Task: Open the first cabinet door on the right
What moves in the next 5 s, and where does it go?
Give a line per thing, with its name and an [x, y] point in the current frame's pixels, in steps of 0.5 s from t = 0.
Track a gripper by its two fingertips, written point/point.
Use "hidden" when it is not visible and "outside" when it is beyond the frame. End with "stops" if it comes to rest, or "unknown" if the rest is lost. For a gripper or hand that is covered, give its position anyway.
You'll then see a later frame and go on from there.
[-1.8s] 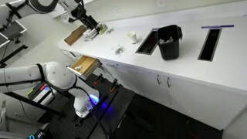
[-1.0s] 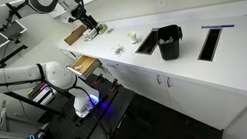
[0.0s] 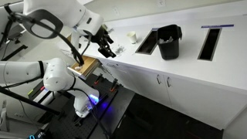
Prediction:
gripper: [115, 55]/[112, 42] [129, 79]/[130, 63] [130, 80]/[132, 64] [132, 94]/[139, 79] [139, 93]/[149, 82] [152, 90]/[165, 85] [155, 93]/[168, 91] [155, 93]/[168, 91] [156, 88]/[169, 88] [159, 87]/[171, 88] [159, 84]/[172, 84]

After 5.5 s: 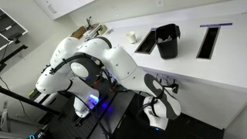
white cabinet door with metal handle: [200, 102] [200, 102] [200, 102] [199, 103] [198, 107] [199, 112] [201, 118] [203, 121] stops
gripper: [161, 80]/[174, 81] [166, 80]/[171, 80] [167, 80]/[168, 80] [165, 87]/[166, 87] [164, 98]/[165, 98] [166, 109]/[167, 109] [172, 124]/[174, 124] [177, 136]/[187, 135] outside outside/[183, 137] [152, 124]/[166, 111]

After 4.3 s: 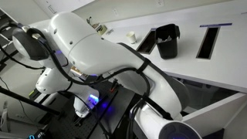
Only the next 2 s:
gripper: outside [159, 137]/[174, 124] [144, 112]/[155, 99] [136, 97]/[146, 82] [132, 94]/[143, 78]

